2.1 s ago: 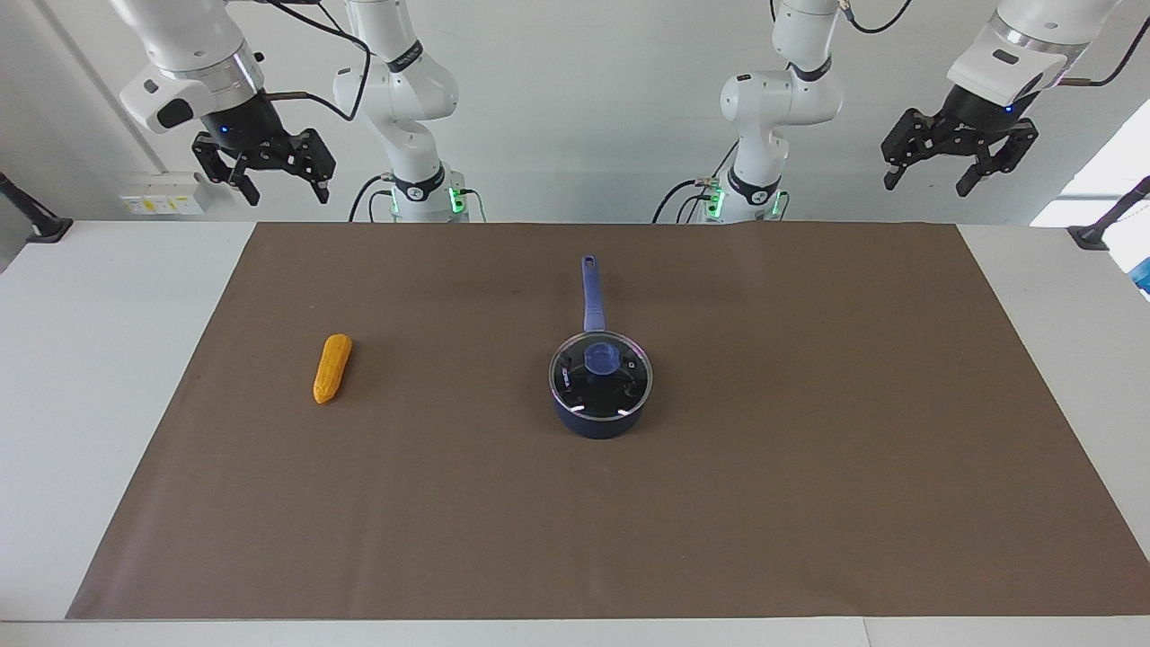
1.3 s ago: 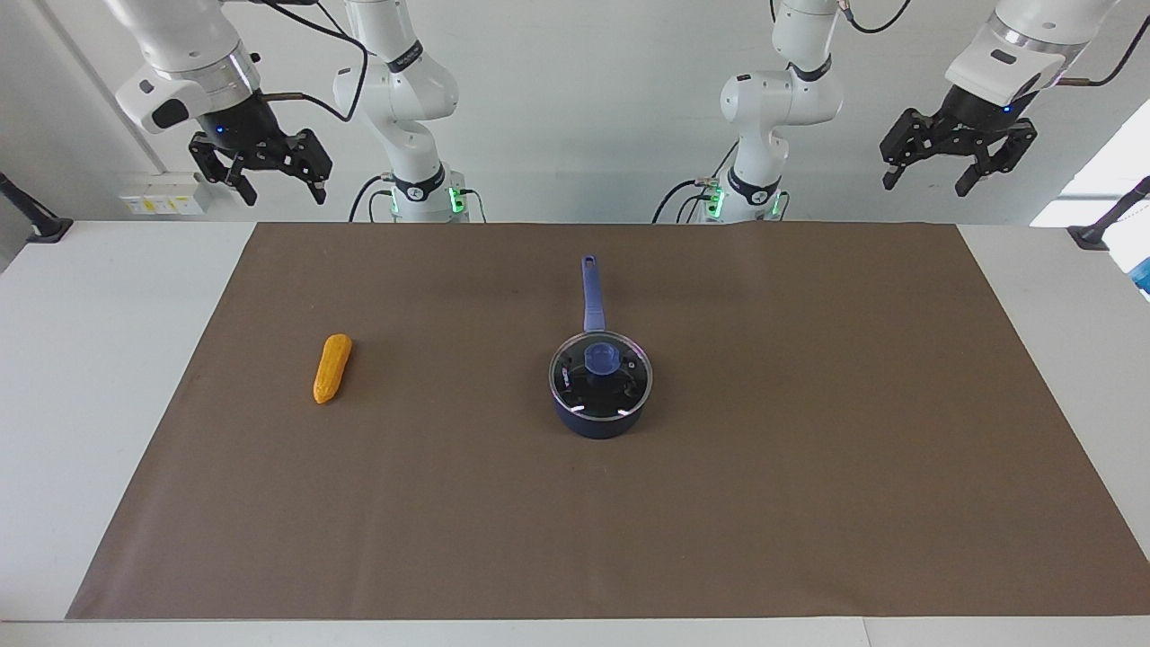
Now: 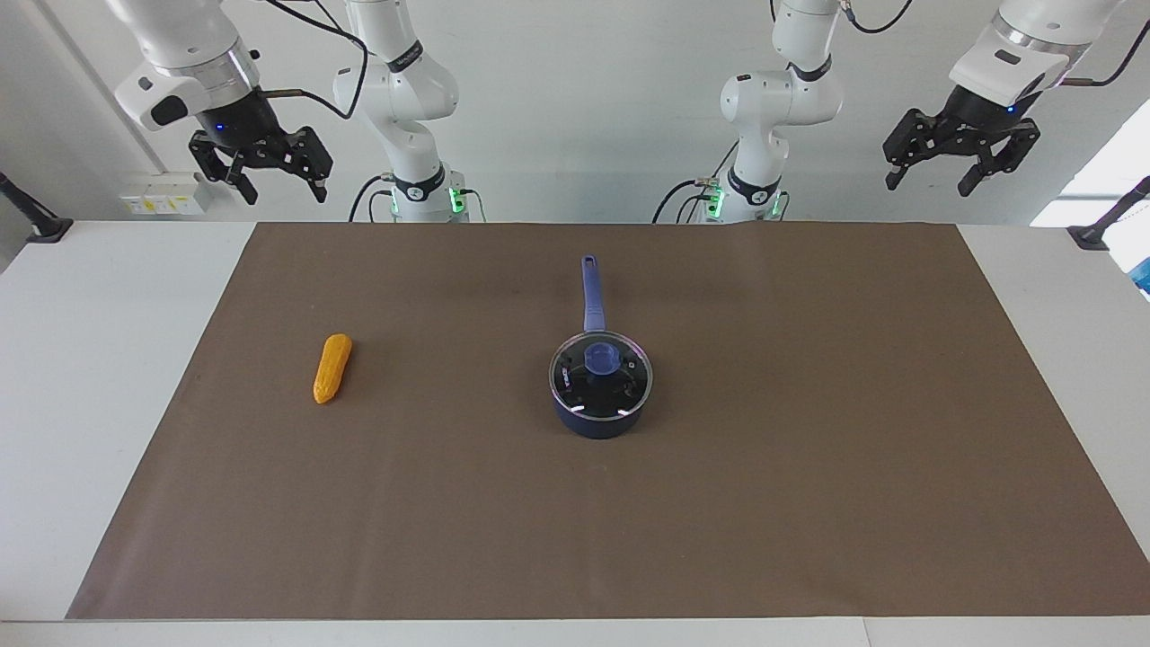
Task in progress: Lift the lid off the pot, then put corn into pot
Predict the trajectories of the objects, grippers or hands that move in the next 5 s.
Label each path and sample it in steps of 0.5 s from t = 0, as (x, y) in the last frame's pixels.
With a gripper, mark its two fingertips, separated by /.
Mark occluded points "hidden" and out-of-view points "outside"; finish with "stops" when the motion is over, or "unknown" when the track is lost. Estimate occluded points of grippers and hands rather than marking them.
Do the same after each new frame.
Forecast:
robot's left gripper: (896, 185)/(964, 190) (889, 185)/(957, 191) (881, 199)/(952, 207) (812, 238)/(882, 251) (719, 278)/(784, 294) (642, 313)/(701, 326) (598, 344)/(653, 354) (579, 352)/(634, 360) (573, 358)/(626, 364) (580, 362)/(622, 365) (586, 364)/(620, 367)

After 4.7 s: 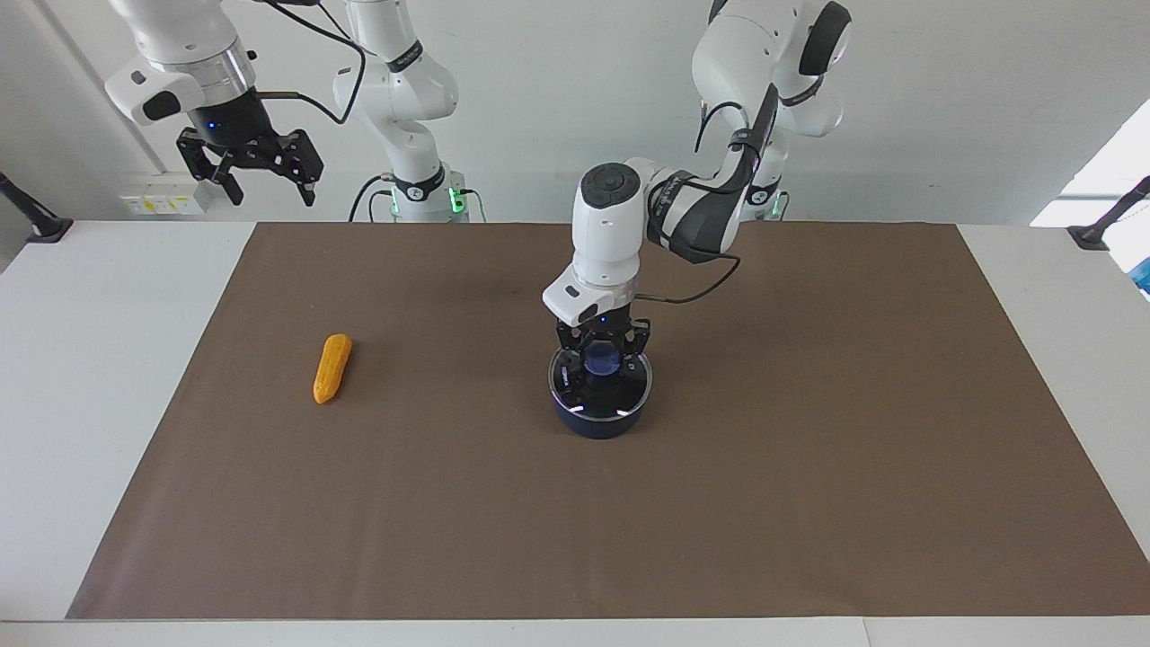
glass lid with blue knob: (600, 374) (605, 374) (618, 366) (678, 383) (758, 407) (840, 424) (871, 426) (881, 429) (875, 427) stops
yellow corn cob: (332, 367) (332, 367) (332, 367) (332, 367) (332, 367) (332, 367) (328, 361) (332, 352) (435, 342) (554, 353) (590, 368)
robot's left gripper: (584, 364)/(619, 366) (591, 366)/(624, 368) (600, 349)/(634, 350) (650, 364)/(686, 361) (739, 399)/(776, 397) (826, 413)/(862, 416) (872, 412)/(909, 419) (872, 418)/(908, 425) (864, 415)/(899, 422) (860, 412)/(917, 423) (893, 335)/(962, 348)
robot's right gripper: (241, 200)/(308, 201) (241, 200)/(308, 201) (238, 215)/(303, 217) (266, 337)/(323, 340) (296, 372)/(346, 376) (308, 367)/(352, 370) (318, 379)/(339, 380) (321, 351)/(345, 352) (447, 333)/(467, 341) (555, 352)/(573, 360) (584, 371)/(602, 378)

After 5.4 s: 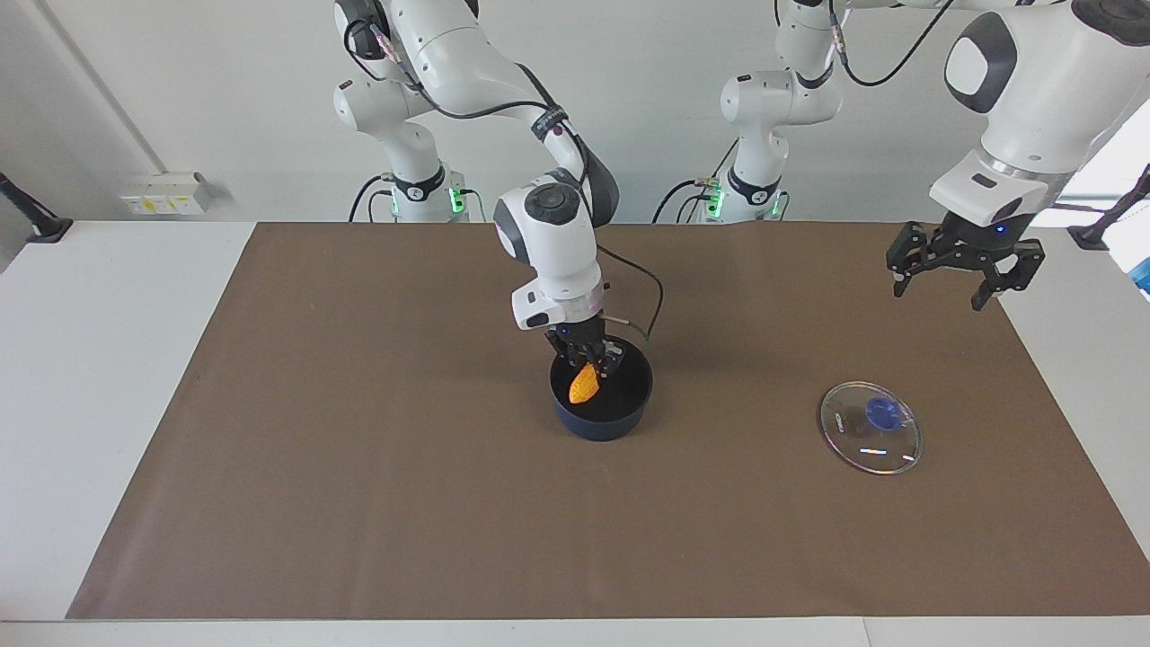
robot's left gripper: (902, 291)/(976, 302) (886, 265)/(957, 276) (878, 242)/(949, 253) (875, 237)/(945, 247) (873, 226)/(944, 237) (874, 211)/(946, 219) (879, 208)/(950, 213) (877, 208)/(948, 213) (871, 207)/(942, 213) (882, 207)/(953, 212) (883, 205)/(952, 209)
robot's right gripper: (583, 375)/(601, 382) (588, 376)/(606, 382) (586, 378)/(604, 384) (580, 384)/(615, 393) (518, 377)/(563, 386) (395, 330)/(445, 335) (294, 262)/(355, 264) (255, 227)/(320, 225) (261, 228)/(325, 225) (256, 226)/(320, 224) (240, 220)/(307, 221)

